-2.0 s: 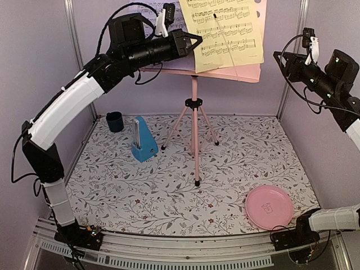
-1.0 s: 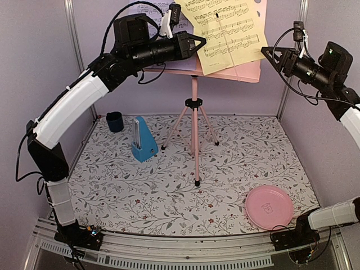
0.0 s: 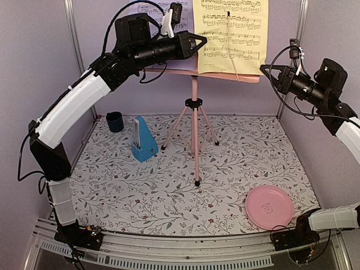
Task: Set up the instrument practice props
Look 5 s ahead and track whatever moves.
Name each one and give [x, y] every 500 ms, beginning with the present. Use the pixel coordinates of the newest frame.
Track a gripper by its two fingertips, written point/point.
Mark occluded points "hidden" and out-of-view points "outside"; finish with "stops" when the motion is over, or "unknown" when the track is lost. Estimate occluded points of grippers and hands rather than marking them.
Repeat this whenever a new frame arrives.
robot's left gripper: [205, 41]/[205, 41] [202, 39]/[206, 39] [201, 56]/[207, 55] [200, 54]/[200, 54] [201, 46]/[201, 46] [198, 46]/[198, 46] [193, 46]/[200, 45] [169, 49]/[190, 46] [143, 67]/[165, 65] [128, 110]/[149, 110] [117, 121]/[135, 123]
robot's right gripper: [262, 67]/[262, 67] [262, 68]/[262, 68] [260, 73]/[260, 73] [261, 72]/[261, 72] [260, 73]/[260, 73] [259, 70]/[259, 70] [257, 69]/[259, 69] [264, 65]/[275, 66] [267, 81]/[279, 80] [253, 119]/[267, 118] [242, 139]/[254, 137]

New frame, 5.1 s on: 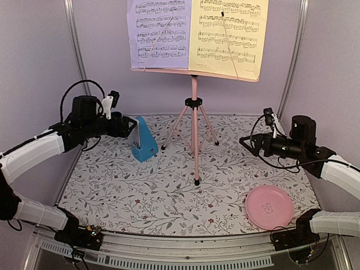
blue metronome: [143, 141] [143, 141] [143, 141] [150, 152] [157, 165] [164, 178] [165, 182] [165, 182] [171, 184] [181, 188] [199, 194]
robot's left gripper: [118, 120]/[136, 124] [130, 119]/[146, 126] [134, 122]/[146, 127] [133, 127]/[140, 129] [138, 143]/[145, 146] [153, 155]/[164, 159] [136, 137]/[150, 140] [132, 165]/[137, 165] [151, 180]/[151, 180] [165, 195]/[165, 195] [191, 209]/[191, 209]
robot's right gripper: [240, 140]/[252, 139] [230, 147]/[241, 144] [228, 145]/[239, 142] [227, 142]/[238, 139] [225, 145]/[235, 141] [217, 151]/[228, 146] [217, 152]/[227, 145] [216, 153]/[226, 146] [215, 154]/[225, 147] [215, 153]/[226, 147] [216, 152]/[228, 147]

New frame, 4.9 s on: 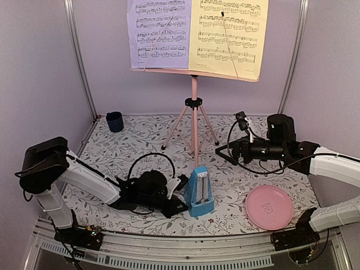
robot's left gripper: [187, 209]/[187, 209] [177, 195]/[179, 198] [164, 184]/[170, 191] [167, 186]/[176, 202] [172, 194]/[179, 214] [181, 196]/[188, 212] [182, 198]/[187, 210] stops
robot's right gripper: [216, 152]/[228, 146] [199, 165]/[215, 157] [189, 180]/[209, 173] [191, 179]/[207, 173] stops

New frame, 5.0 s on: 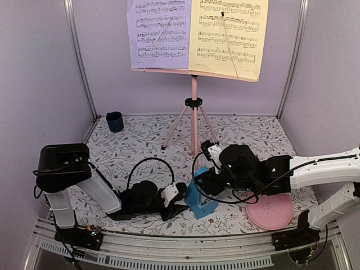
blue metronome: [201, 194] [201, 194] [201, 194] [201, 194] [201, 194] [200, 194] [201, 194] [201, 194] [198, 195] [194, 197] [191, 198]
robot's left gripper: [184, 199]/[188, 208] [184, 199]/[188, 207] [183, 198]/[189, 211] [183, 196]/[190, 209] [184, 196]/[189, 207] [181, 195]/[188, 209] [177, 196]/[182, 204] [174, 192]/[180, 199] [172, 184]/[178, 191] [168, 181]/[175, 193] [173, 178]/[180, 200]
robot's right gripper: [194, 180]/[206, 174] [194, 180]/[206, 173] [194, 180]/[206, 173] [194, 180]/[206, 173] [194, 179]/[205, 173] [188, 182]/[206, 172] [217, 157]/[229, 153] [217, 182]/[227, 179] [212, 183]/[221, 179] [196, 181]/[202, 175] [190, 173]/[198, 166]

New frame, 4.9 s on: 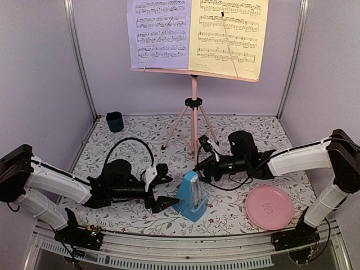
blue metronome: [191, 198] [191, 198] [190, 199] [189, 200] [189, 200] [188, 199] [185, 198] [185, 197] [174, 195] stops
robot's left gripper: [172, 180]/[179, 201] [190, 176]/[187, 199] [195, 182]/[189, 201] [178, 179]/[178, 201] [167, 198]/[171, 203] [175, 209]/[176, 210] [179, 180]/[182, 181] [157, 167]/[170, 174] [158, 188]/[171, 198] [154, 183]/[174, 195] [160, 178]/[178, 191]
robot's right gripper: [190, 174]/[197, 167] [209, 166]/[217, 158] [215, 166]/[221, 158] [211, 171]/[218, 164] [207, 181]/[211, 178] [203, 197]/[206, 195] [196, 214]/[199, 211] [196, 207]/[200, 203] [180, 210]/[183, 206] [190, 208]/[195, 202] [198, 194]/[212, 186]

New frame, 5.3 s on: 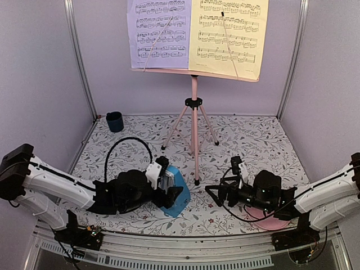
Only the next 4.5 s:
blue metronome: [173, 192] [171, 189] [171, 171] [172, 154] [172, 147] [170, 147] [168, 149] [165, 149] [163, 148] [163, 147]
robot's left gripper: [164, 176]/[182, 188] [169, 176]/[184, 186] [164, 161]/[181, 173] [160, 136]/[181, 150] [161, 130]/[184, 145] [162, 131]/[185, 145] [161, 130]/[184, 144] [155, 132]/[177, 146] [154, 130]/[176, 144] [152, 130]/[175, 143]
robot's right gripper: [206, 187]/[221, 180] [207, 187]/[222, 177] [198, 188]/[211, 177] [184, 182]/[196, 170] [180, 168]/[192, 157] [177, 166]/[187, 157] [179, 166]/[185, 160] [178, 167]/[184, 160] [173, 165]/[180, 157] [174, 165]/[180, 158]

